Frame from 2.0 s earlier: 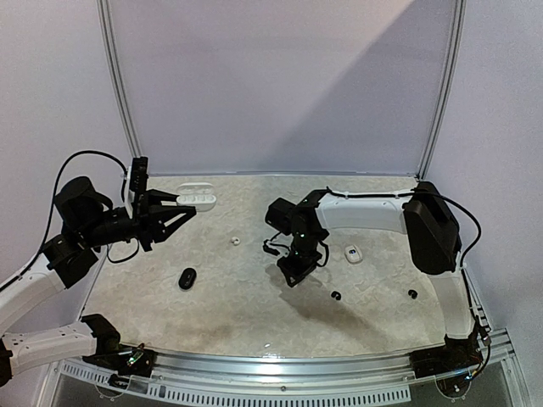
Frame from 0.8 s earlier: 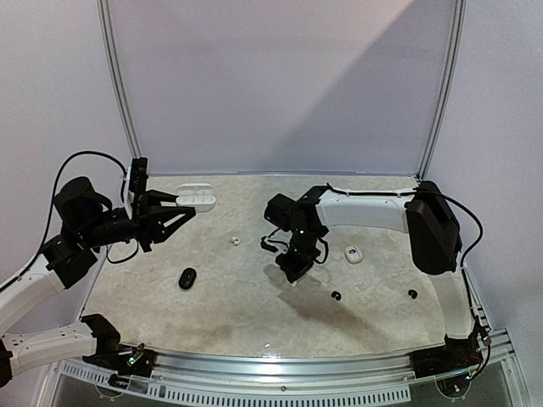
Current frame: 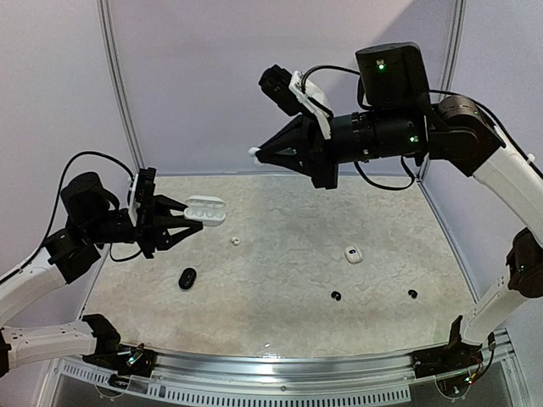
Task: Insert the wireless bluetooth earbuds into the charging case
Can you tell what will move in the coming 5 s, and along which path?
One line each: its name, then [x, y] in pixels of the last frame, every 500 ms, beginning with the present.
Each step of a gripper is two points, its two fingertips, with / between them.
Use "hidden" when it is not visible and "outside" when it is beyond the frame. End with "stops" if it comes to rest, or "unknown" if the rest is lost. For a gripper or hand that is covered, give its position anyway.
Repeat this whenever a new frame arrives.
white charging case: [204, 211] [207, 219] [209, 222] [209, 221] [210, 220] [211, 220] [211, 222] stops
white earbud: [255, 155] [222, 205] [218, 220] [217, 222] [216, 222] hidden hidden hidden hidden hidden [215, 229]
robot's left gripper: [202, 214]/[201, 225] [204, 221]/[203, 233] [205, 223]/[204, 236] [206, 222]/[205, 235] [206, 221]/[206, 233] [207, 220]/[206, 233] [207, 222]/[207, 234] [208, 223]/[207, 236] stops
robot's right gripper: [259, 155]/[260, 154] [217, 213]/[217, 211] [223, 219]/[222, 217] [220, 224]/[220, 222] [220, 221]/[220, 219] [221, 220]/[221, 218] stops

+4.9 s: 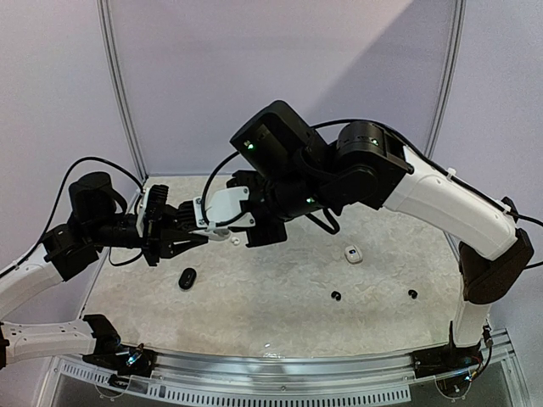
robot's right gripper: [225, 223]/[224, 220] [225, 224]/[224, 221] [223, 226]/[222, 224] [223, 226]/[223, 223] [225, 224]/[224, 220] [225, 223]/[224, 219] [223, 223]/[223, 219] [221, 226]/[220, 220] [220, 227]/[219, 219] [220, 227]/[218, 212] [221, 230]/[218, 211]

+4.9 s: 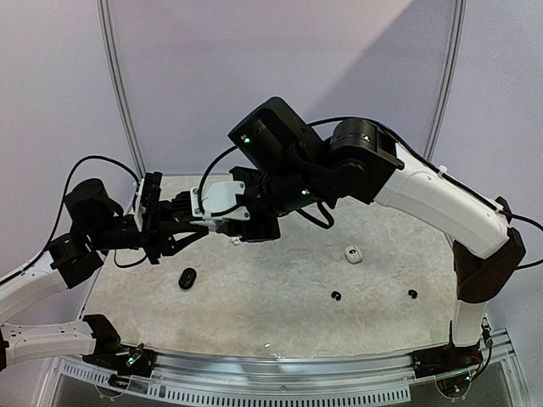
robot's right gripper: [221, 229]/[218, 211] [221, 233]/[217, 207] [218, 232]/[215, 200] [213, 224]/[212, 197] [211, 209]/[212, 200] [215, 206]/[215, 202] [213, 210]/[213, 207] [214, 219]/[213, 215] [215, 221]/[213, 212] [213, 221]/[211, 208] [214, 226]/[210, 205]

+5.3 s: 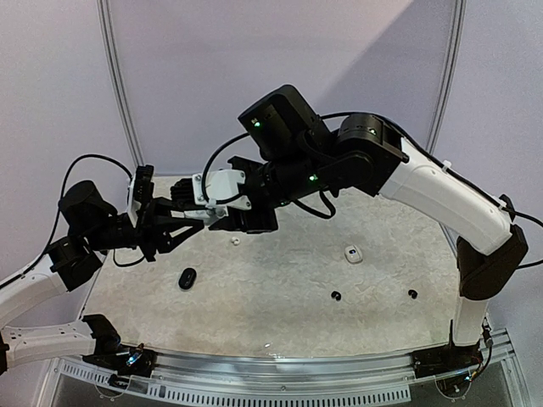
white charging case: [204, 210] [203, 209] [194, 201] [175, 187] [167, 181] stops
white earbud: [211, 212] [210, 209] [201, 200] [183, 185] [175, 178] stops
white earbud: [235, 241] [235, 241] [235, 241] [235, 241] hidden hidden hidden hidden hidden [271, 309] [271, 309]
robot's left gripper: [203, 214]/[202, 224] [201, 214]/[201, 224] [191, 205]/[192, 212] [169, 187]/[172, 192] [166, 187]/[169, 192] [167, 187]/[170, 192] [167, 187]/[170, 192] [166, 187]/[169, 193] stops
robot's right gripper: [212, 226]/[209, 202] [205, 209]/[204, 181] [235, 124]/[247, 105] [229, 179]/[257, 168] [228, 238]/[250, 230] [228, 245]/[244, 237] [231, 243]/[238, 239] [241, 260]/[245, 256] [263, 306]/[266, 300] [268, 317]/[274, 296] [257, 276]/[263, 266]

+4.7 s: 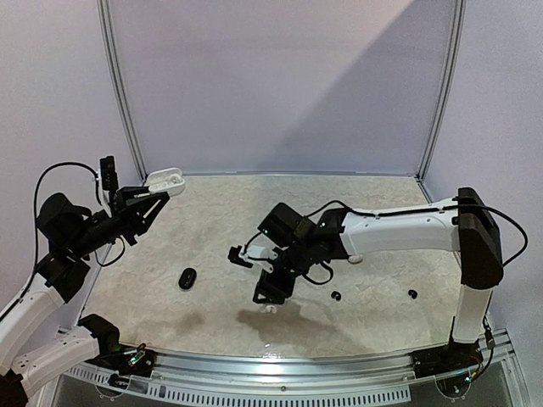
robot's right gripper: [256, 300]/[263, 280] [270, 294]/[275, 286] [273, 301]/[276, 295] [271, 311]/[274, 305] [268, 309]/[271, 303] [266, 312]/[270, 306] [265, 318]/[267, 314] [272, 311]/[274, 307] [296, 313]/[297, 308] [295, 316]/[298, 306] [288, 312]/[291, 304]

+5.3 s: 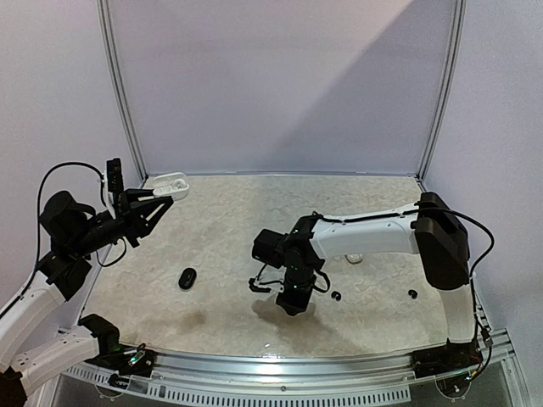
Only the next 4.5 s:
white charging case: [171, 187] [171, 187] [172, 188] [181, 196] [205, 214] [224, 228] [223, 224] [222, 219] [217, 212] [218, 227]
white earbud: [178, 185] [178, 185] [180, 186] [190, 194] [213, 215] [231, 232] [230, 228] [229, 223] [227, 214] [228, 229]
white earbud: hidden hidden [293, 311] hidden hidden [206, 222] [205, 219] [211, 206] [258, 143] [294, 148]
robot's left gripper: [168, 192]/[171, 199] [168, 192]/[171, 199] [168, 192]/[171, 199] [182, 200]/[183, 209] [208, 224]/[207, 235] [222, 230]/[221, 243] [224, 235]/[222, 248] [219, 219]/[220, 231] [213, 213]/[216, 226] [215, 226]/[217, 240]
robot's right gripper: [291, 314]/[293, 307] [292, 311]/[294, 306] [293, 309]/[293, 308] [265, 230]/[265, 229] [232, 191]/[233, 190] [211, 225]/[211, 224] [218, 225]/[218, 224] [205, 210]/[205, 209] [266, 136]/[267, 136] [303, 154]/[304, 154]

